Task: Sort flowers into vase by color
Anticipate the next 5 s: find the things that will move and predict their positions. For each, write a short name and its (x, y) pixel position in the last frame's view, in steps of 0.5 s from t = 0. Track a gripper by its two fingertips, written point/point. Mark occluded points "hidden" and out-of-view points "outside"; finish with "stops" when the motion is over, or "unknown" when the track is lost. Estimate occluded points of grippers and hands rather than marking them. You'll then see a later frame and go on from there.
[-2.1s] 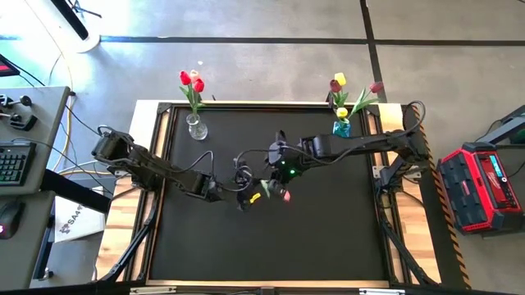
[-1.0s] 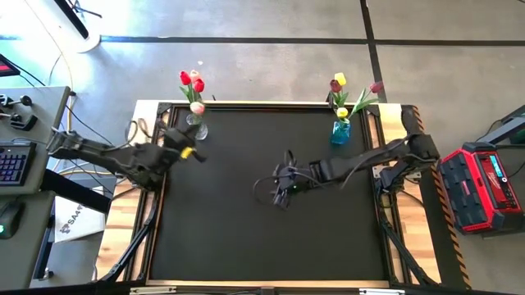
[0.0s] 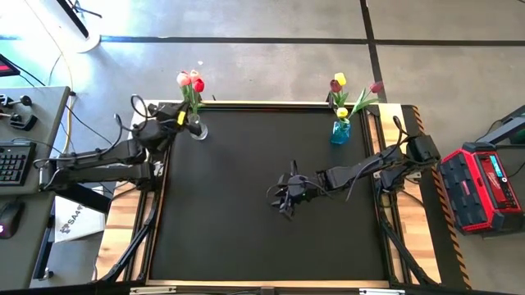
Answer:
pink tulip: (189, 98) (191, 102) (193, 107) stops
left gripper: (187, 101)/(189, 102) (191, 107)/(195, 111) (195, 112)/(200, 121) (203, 128)/(208, 138) (226, 184)/(226, 186) (221, 177)/(221, 179) (216, 171)/(216, 172) (208, 164)/(208, 165) (204, 163)/(204, 165) stops
right gripper: (272, 194)/(272, 205) (279, 181)/(277, 192) (286, 168)/(283, 180) (293, 160)/(290, 170) (299, 170)/(299, 171) (307, 173)/(307, 175) (314, 177)/(314, 178) (324, 173)/(324, 174) (329, 170)/(329, 172) (336, 165)/(336, 167) (334, 163)/(334, 165)

